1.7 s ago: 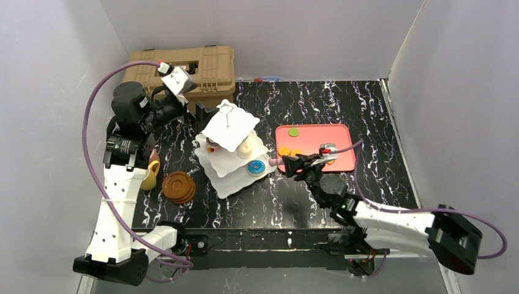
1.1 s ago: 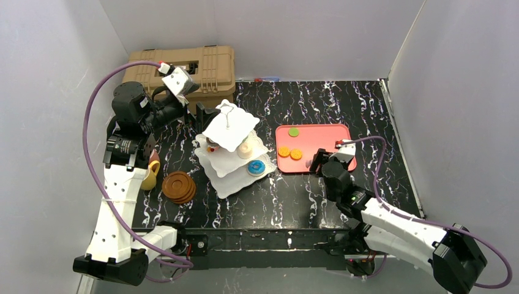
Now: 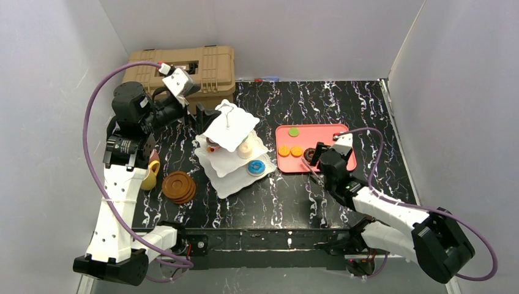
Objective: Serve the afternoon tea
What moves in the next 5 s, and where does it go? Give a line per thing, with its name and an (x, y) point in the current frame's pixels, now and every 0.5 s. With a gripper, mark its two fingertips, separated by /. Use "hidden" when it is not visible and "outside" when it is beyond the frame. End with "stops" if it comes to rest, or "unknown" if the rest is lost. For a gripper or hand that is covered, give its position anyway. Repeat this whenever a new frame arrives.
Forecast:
pink-tipped tongs: (316, 173) (317, 174) (317, 168) (309, 161) (298, 154) (299, 156) (299, 152) (304, 138) (308, 107) (309, 100) (306, 101)
robot's left gripper: (201, 88)/(221, 111) (206, 93)/(223, 118) (211, 96)/(225, 125) (237, 118)/(237, 153) (285, 150)/(269, 167) (287, 147)/(283, 151) (287, 144)/(284, 147) (287, 130)/(286, 135) (286, 108)/(288, 114) stops
robot's right gripper: (317, 151)/(334, 154) (322, 163)/(335, 166) (328, 166)/(328, 166) (312, 144)/(312, 144) (300, 150)/(300, 150) (297, 152)/(297, 152) (294, 151)/(299, 150) (302, 121)/(322, 118) (318, 109)/(337, 110) (294, 102)/(308, 103) (288, 102)/(301, 103)

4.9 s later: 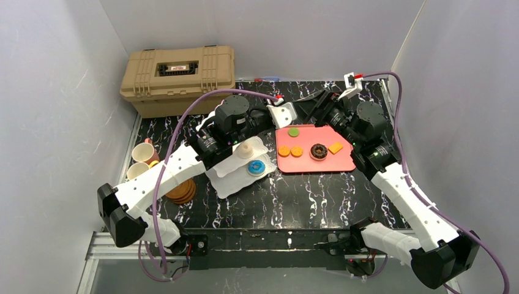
pink-tipped tongs: (307, 101) (306, 103) (299, 116) (305, 129) (315, 142) (320, 148) (320, 149) (302, 152) (283, 158) (269, 170) (267, 174)
chocolate donut: (319, 151) (319, 151) (319, 151) (319, 152) (319, 152) (319, 153) (319, 153) (295, 154) (272, 157) (259, 170) (257, 174)
blue donut: (256, 167) (256, 167) (256, 167) (256, 167) (256, 167) (256, 167) (256, 167) (256, 167) (255, 167) (245, 167) (245, 167)
cream pastry: (245, 149) (245, 149) (245, 149) (245, 149) (245, 149) (245, 149) (245, 149) (245, 149) (243, 150) (231, 150) (232, 150)
fruit-topped cake: hidden hidden hidden hidden (212, 147) (212, 147) (212, 147) (212, 147) (210, 146) (201, 138) (201, 138)
robot's left gripper: (287, 106)/(289, 112) (288, 109)/(290, 115) (277, 94)/(291, 124) (240, 91)/(260, 115) (230, 90)/(251, 110) (223, 82)/(246, 100) (221, 80)/(244, 98) (219, 79)/(243, 97) (205, 73)/(231, 88) (203, 73)/(228, 88) (201, 84)/(225, 98)
robot's right gripper: (288, 103)/(301, 103) (288, 103)/(297, 102) (292, 108)/(300, 108) (305, 128)/(316, 127) (314, 136)/(330, 136) (316, 139)/(334, 140) (318, 139)/(326, 139) (316, 132)/(324, 132) (271, 151)/(279, 148) (262, 160)/(270, 157) (255, 169)/(264, 166)

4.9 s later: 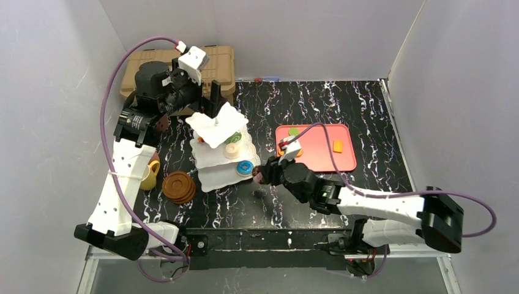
pink-tipped tongs: (269, 174) (255, 177) (250, 178) (257, 177) (256, 179) (250, 183) (246, 190) (244, 197) (244, 197) (247, 195) (254, 192)
white three-tier stand: (222, 148) (222, 148) (224, 148) (227, 153) (229, 155) stops
chocolate donut: (259, 174) (244, 177) (240, 177) (247, 176) (246, 178) (240, 182) (234, 183) (230, 184) stops
blue donut: (245, 167) (245, 167) (246, 168) (252, 170) (255, 171) stops
cream pastry: (232, 150) (232, 150) (235, 150) (240, 155) stops
fruit-topped cake: (201, 138) (201, 138) (205, 140) (209, 148) (211, 151) stops
robot's left gripper: (202, 83)/(226, 98) (201, 96)/(217, 107) (218, 102)/(219, 103) (224, 107)/(225, 108) (221, 114)/(223, 114) (222, 113)/(223, 113) (222, 112)/(223, 113) (219, 105)/(224, 108) (210, 90)/(231, 104) (220, 109)/(231, 141) (237, 181)/(224, 210)
robot's right gripper: (259, 166)/(267, 163) (240, 172)/(248, 168) (242, 169)/(250, 166) (252, 167)/(260, 164) (248, 172)/(256, 168) (241, 175)/(252, 170) (245, 171)/(254, 167) (246, 188)/(257, 181) (251, 200)/(255, 197) (258, 197)/(258, 197) (271, 198)/(271, 198)

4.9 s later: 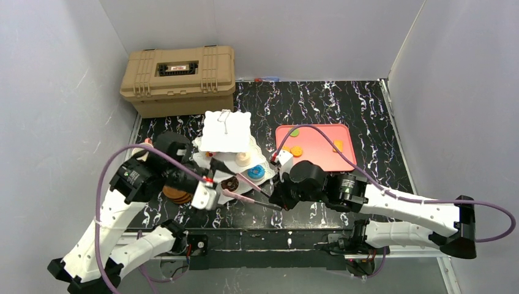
pink-tipped tongs: (253, 194) (259, 175) (261, 173) (269, 159) (278, 146) (285, 133) (285, 130) (285, 131) (283, 137) (293, 143) (302, 144)
robot's left gripper: (236, 175)/(226, 205) (248, 178)/(238, 196) (253, 164)/(251, 168) (255, 154)/(255, 160) (259, 139)/(262, 145) (271, 135)/(273, 140) (270, 135)/(273, 140) (270, 135)/(273, 140) (266, 119)/(281, 149) (222, 78)/(247, 97) (169, 77)/(197, 85)
robot's right gripper: (269, 199)/(269, 199) (272, 183)/(272, 183) (272, 181)/(272, 181) (272, 160)/(291, 152) (282, 139)/(298, 135) (267, 137)/(283, 134) (265, 134)/(279, 131) (266, 133)/(275, 130) (276, 134)/(287, 131) (291, 141)/(303, 138) (295, 140)/(308, 138)

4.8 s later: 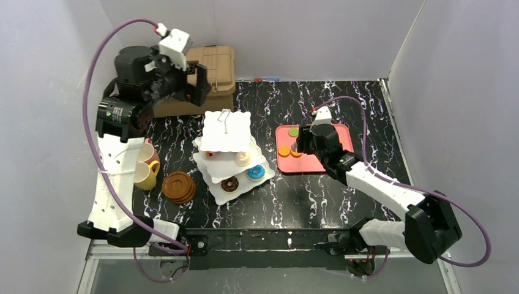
pink-tipped tongs: (302, 144) (300, 146) (299, 147) (296, 140) (279, 107) (256, 123) (246, 130) (246, 127) (267, 114) (289, 110) (294, 118)
round orange biscuit: (297, 151) (297, 151) (297, 151) hidden (265, 106) (243, 124) (234, 131) stops
robot's left gripper: (184, 74)/(212, 86) (158, 76)/(186, 79) (155, 76)/(183, 77) (153, 74)/(182, 75) (155, 77)/(183, 78) stops
robot's right gripper: (297, 139)/(310, 137) (294, 144)/(307, 141) (295, 145)/(306, 142) (297, 141)/(306, 139) (274, 104)/(284, 99) (239, 127)/(248, 120) (238, 126)/(248, 119) (237, 125)/(249, 116) (255, 111)/(267, 103) (293, 114)/(305, 111) (293, 119)/(304, 117)

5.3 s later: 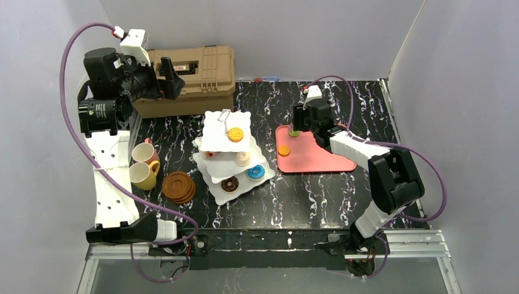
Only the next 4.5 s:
pink-tipped tongs: (298, 123) (297, 126) (297, 126) (284, 115) (270, 103) (257, 102) (247, 112) (249, 109) (268, 98) (290, 124)
round green biscuit: (294, 132) (294, 132) (294, 132) (277, 119) (260, 106) (245, 104) (237, 115) stops
robot's right gripper: (293, 120)/(305, 118) (291, 124)/(303, 121) (292, 124)/(303, 122) (293, 124)/(302, 122) (276, 91)/(286, 87) (249, 99)/(258, 94) (241, 109)/(250, 103) (240, 109)/(252, 101) (260, 92)/(273, 86) (290, 125)/(302, 122)

